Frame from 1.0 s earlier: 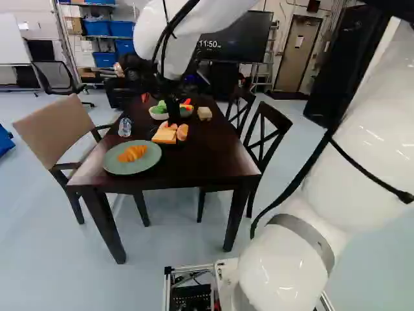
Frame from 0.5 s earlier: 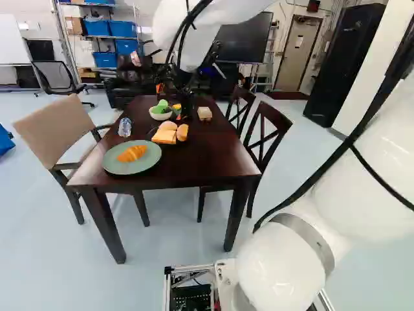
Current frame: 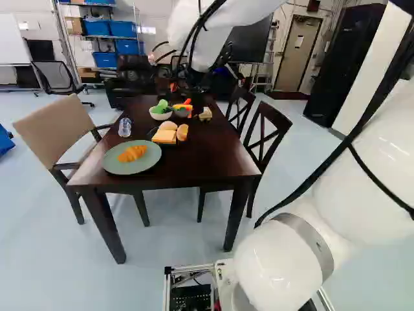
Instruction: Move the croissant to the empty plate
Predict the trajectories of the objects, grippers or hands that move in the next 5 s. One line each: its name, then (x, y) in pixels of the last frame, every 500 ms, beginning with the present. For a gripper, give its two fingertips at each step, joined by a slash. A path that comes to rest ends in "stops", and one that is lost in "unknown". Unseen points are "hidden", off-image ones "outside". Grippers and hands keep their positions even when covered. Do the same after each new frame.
robot's right gripper: (174, 94)/(190, 119) (187, 93)/(201, 118) (199, 93)/(211, 118) (211, 94)/(222, 120) (218, 95)/(229, 121) (217, 97)/(229, 122) (216, 101)/(230, 126) (215, 108)/(232, 130) (213, 117)/(235, 134) (213, 127)/(237, 138) (213, 135)/(239, 140)

